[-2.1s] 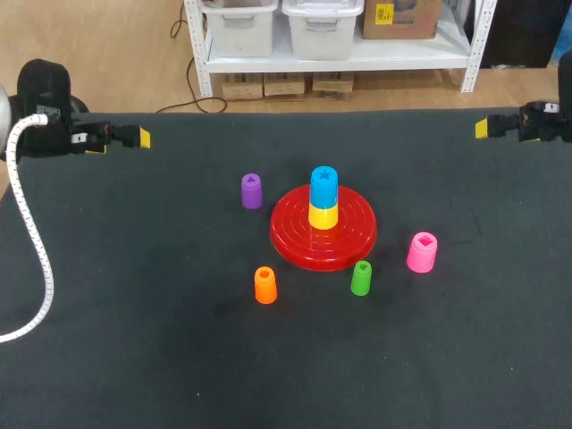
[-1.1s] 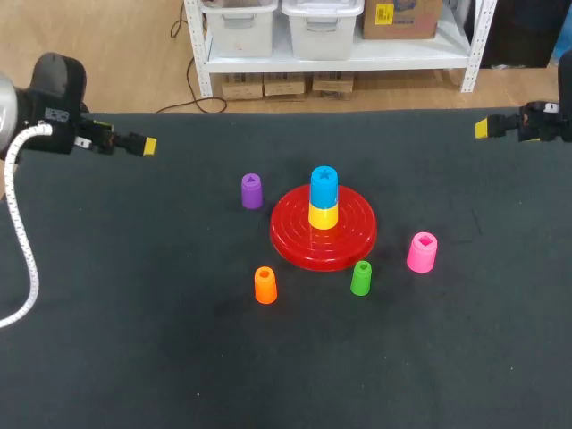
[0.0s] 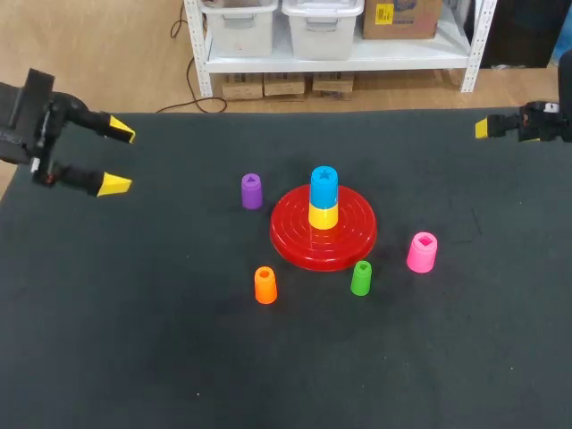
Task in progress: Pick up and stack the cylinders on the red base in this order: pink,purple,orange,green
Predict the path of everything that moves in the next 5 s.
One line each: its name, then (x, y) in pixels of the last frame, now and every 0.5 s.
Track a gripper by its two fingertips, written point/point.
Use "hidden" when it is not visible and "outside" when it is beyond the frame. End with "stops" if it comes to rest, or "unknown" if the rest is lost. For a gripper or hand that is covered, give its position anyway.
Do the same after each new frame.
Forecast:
robot's left gripper: (132, 139)/(128, 183) (143, 164)/(131, 208) (147, 154)/(135, 197) (152, 166)/(142, 208) stops
robot's right gripper: (480, 132)/(520, 135) (480, 132)/(520, 135) (480, 132)/(520, 135) (480, 132)/(520, 135) (480, 132)/(520, 135) (468, 137)/(509, 127) (438, 178)/(481, 153) (431, 192)/(476, 161) (424, 217)/(467, 189) (419, 235)/(459, 207) (408, 250)/(446, 221)

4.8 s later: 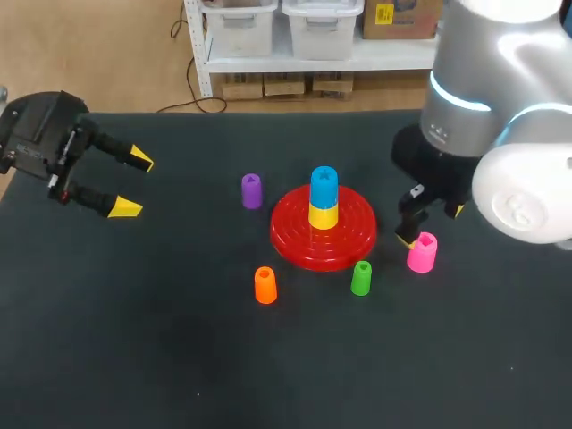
pink cylinder: (422, 253) (422, 253) (422, 253) (422, 253) (425, 250) (423, 236) (396, 185) (371, 155) (349, 155) (332, 156) (327, 153)
robot's right gripper: (411, 243)/(450, 215) (407, 255)/(445, 227) (404, 257)/(443, 230) (405, 258)/(444, 232) (417, 253)/(435, 241) (415, 237)/(432, 227) (400, 171)/(414, 156) (358, 157)/(370, 140) (331, 160)/(341, 142) (326, 162)/(335, 145) (321, 158)/(330, 142)

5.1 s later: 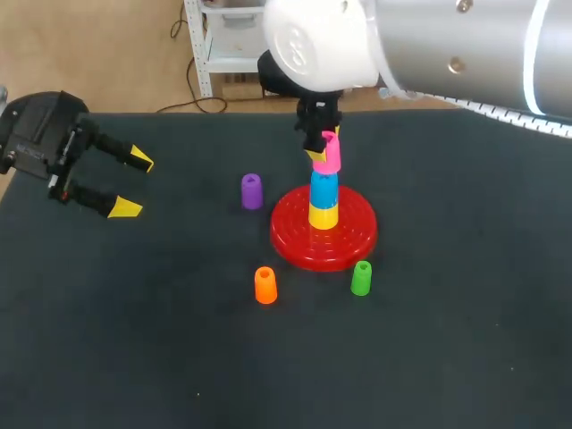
pink cylinder: (326, 153) (327, 159) (326, 161) (325, 162) stops
robot's right gripper: (322, 158)/(331, 143) (322, 164)/(331, 149) (320, 166)/(329, 151) (321, 167)/(330, 151) (321, 169)/(329, 153) (320, 175)/(328, 158) (317, 174)/(331, 150) (290, 165)/(308, 122) (262, 180)/(277, 139) (261, 175)/(277, 135) (253, 180)/(266, 140)

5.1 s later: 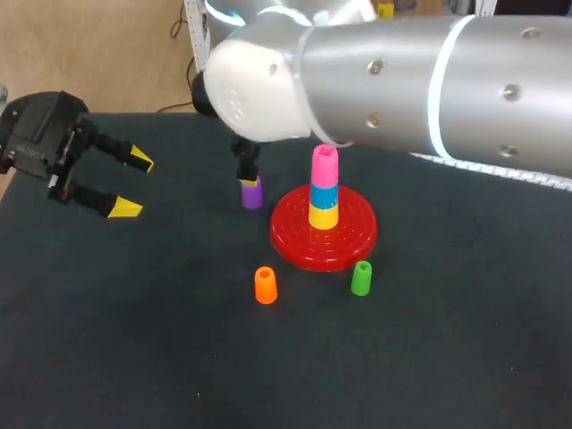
purple cylinder: (252, 191) (252, 191) (252, 191) (252, 191) (252, 191) (252, 191) (252, 193) (252, 187) (258, 151) (286, 106) (317, 109)
robot's right gripper: (252, 182)/(263, 143) (246, 195)/(255, 158) (243, 196)/(251, 160) (246, 197)/(254, 162) (248, 202)/(256, 167) (247, 202)/(256, 168) (250, 193)/(254, 181) (249, 189)/(252, 177) (255, 144)/(260, 131) (281, 98)/(289, 84) (317, 104)/(326, 89)

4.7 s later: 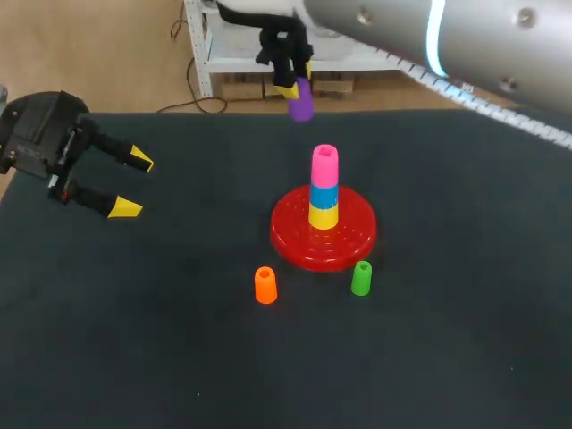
purple cylinder: (299, 99) (328, 115) (323, 125) (326, 134) (329, 136) (327, 137) stops
robot's right gripper: (294, 94)/(303, 80) (324, 111)/(333, 97) (319, 124)/(327, 110) (324, 127)/(332, 113) (327, 134)/(335, 121) (325, 132)/(332, 119) (323, 134)/(330, 121) (324, 137)/(331, 125) (323, 139)/(330, 127) (325, 137)/(333, 123) (309, 135)/(330, 95)

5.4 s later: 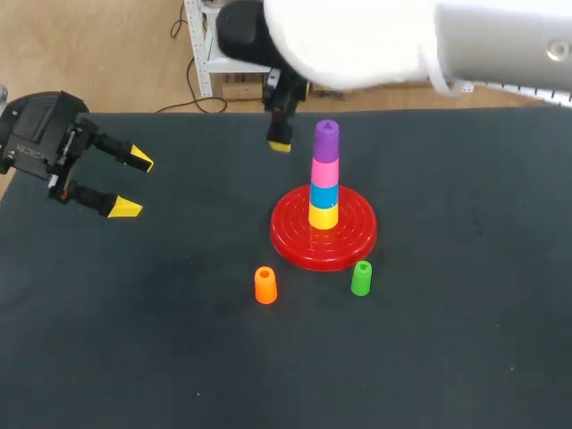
orange cylinder: (265, 285) (265, 285) (265, 285) (265, 285) (265, 285) (265, 285) (265, 285) (265, 283) (272, 254) (279, 225) (282, 177)
robot's right gripper: (283, 148)/(298, 100) (270, 198)/(279, 147) (266, 240)/(269, 192) (268, 269)/(268, 222) (270, 287)/(268, 241) (268, 295)/(266, 250) (266, 298)/(266, 254) (269, 290)/(269, 266) (268, 282)/(268, 267) (281, 233)/(283, 219) (293, 159)/(296, 142)

